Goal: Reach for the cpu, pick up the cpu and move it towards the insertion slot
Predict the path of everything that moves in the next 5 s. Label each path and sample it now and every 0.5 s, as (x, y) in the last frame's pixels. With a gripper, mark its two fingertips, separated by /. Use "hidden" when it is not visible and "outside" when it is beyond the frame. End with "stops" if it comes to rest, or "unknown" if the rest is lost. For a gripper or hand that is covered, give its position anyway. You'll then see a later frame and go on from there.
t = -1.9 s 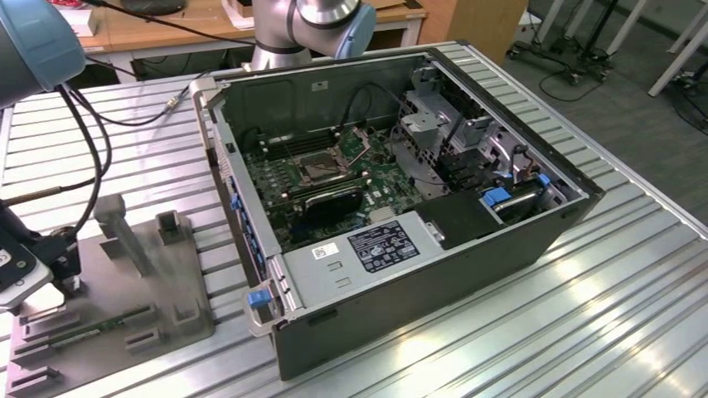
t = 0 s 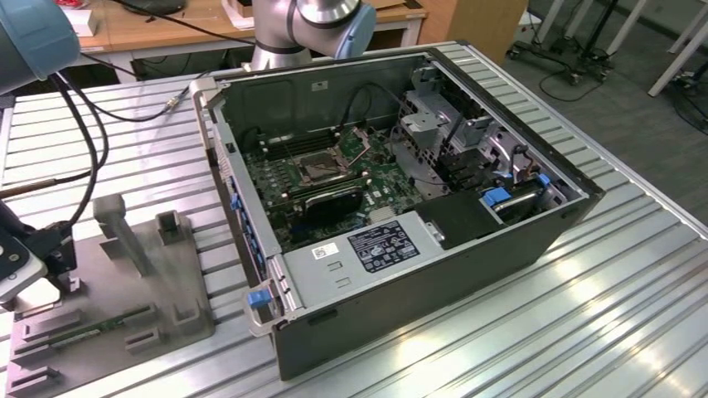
square CPU chip: (39, 306) (38, 306) (36, 304) (34, 302) (32, 300) (29, 297) (25, 295) (23, 293) (19, 291) (15, 289) (14, 289)
robot gripper: (12, 313)/(64, 297) (11, 312)/(63, 297) (10, 311)/(62, 295) (8, 308)/(60, 293) (6, 306)/(58, 291) (2, 304)/(55, 288) (0, 301)/(51, 286) (0, 300)/(49, 284) (0, 298)/(46, 282) stops

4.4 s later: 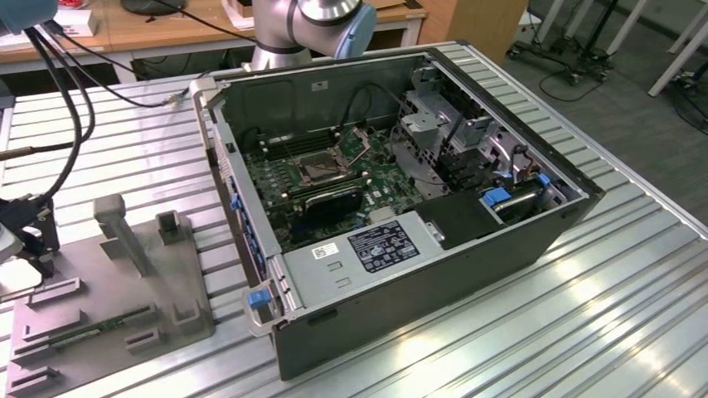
square CPU chip: (16, 290) (14, 289) (13, 288) (11, 287) (10, 286) (7, 284) (5, 283) (3, 281) stops
robot gripper: (0, 296)/(43, 281) (0, 295)/(42, 280) (0, 295)/(41, 279) (0, 294)/(40, 278) (0, 293)/(38, 277) (0, 291)/(36, 275) (0, 289)/(33, 273) (0, 287)/(30, 271) stops

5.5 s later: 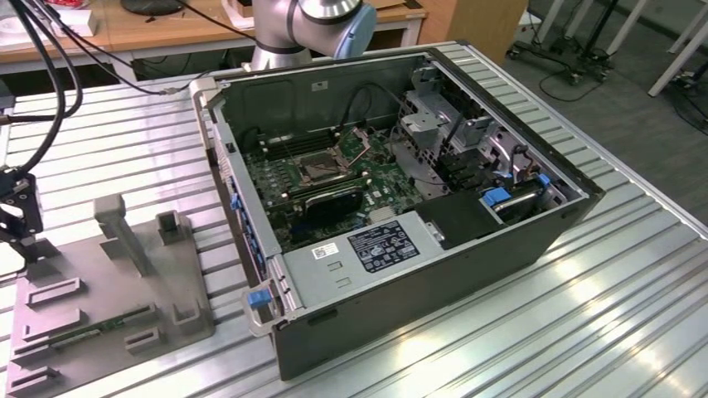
square CPU chip: (1, 276) (1, 275) (0, 273) (0, 270) (0, 267) (0, 265) (0, 262) (0, 259) (0, 256) hidden hidden
robot gripper: (0, 283)/(27, 268) (0, 281)/(25, 266) (0, 279)/(23, 264) (0, 277)/(21, 262) (0, 275)/(19, 260) (0, 273)/(17, 258) (0, 271)/(14, 255) (0, 268)/(12, 253) (0, 266)/(9, 250) (0, 264)/(7, 248) (0, 261)/(4, 246)

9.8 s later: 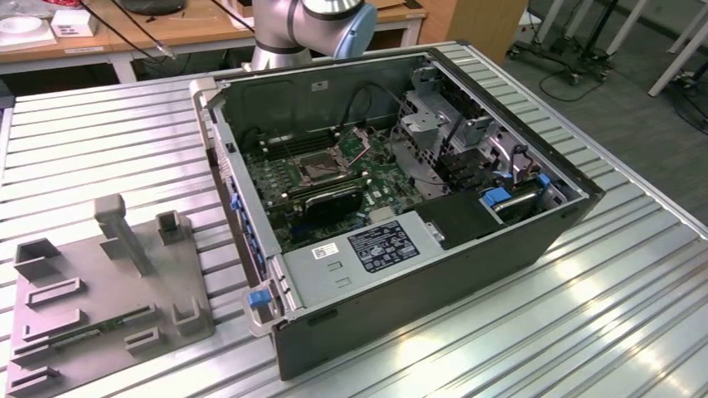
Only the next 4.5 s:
square CPU chip: hidden hidden hidden hidden hidden (4, 179) (13, 176) (21, 173) (30, 169) (38, 167)
robot gripper: outside outside outside outside outside (1, 186)/(19, 174) (2, 182)/(32, 170) (3, 178)/(45, 166) (4, 175)/(59, 162) (6, 171)/(70, 159)

